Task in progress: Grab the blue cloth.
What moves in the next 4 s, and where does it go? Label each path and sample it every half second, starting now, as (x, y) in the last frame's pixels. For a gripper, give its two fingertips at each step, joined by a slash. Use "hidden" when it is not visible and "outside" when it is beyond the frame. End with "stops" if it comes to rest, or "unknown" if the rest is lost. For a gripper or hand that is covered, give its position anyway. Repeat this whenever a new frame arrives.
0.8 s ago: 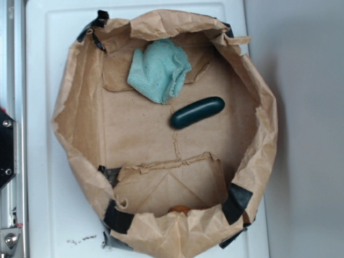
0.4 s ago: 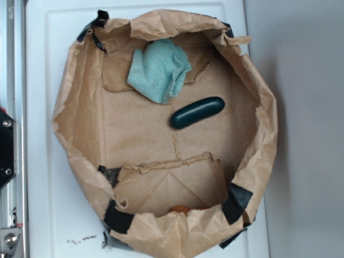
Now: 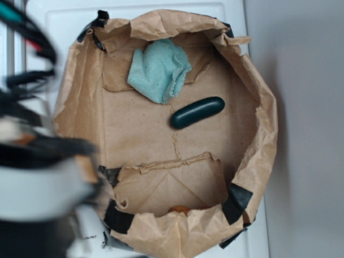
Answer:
dark green toy cucumber: (197, 112) (197, 112) hidden hidden (197, 112) (197, 112) (195, 123) (192, 129) (189, 135)
robot gripper: (24, 148)/(48, 226) (116, 132)/(159, 198) (139, 120)/(185, 180) (156, 106)/(209, 157) (141, 85)/(205, 116) (145, 84)/(207, 109) (150, 85)/(207, 106) (155, 87)/(194, 101) (159, 89)/(180, 97)

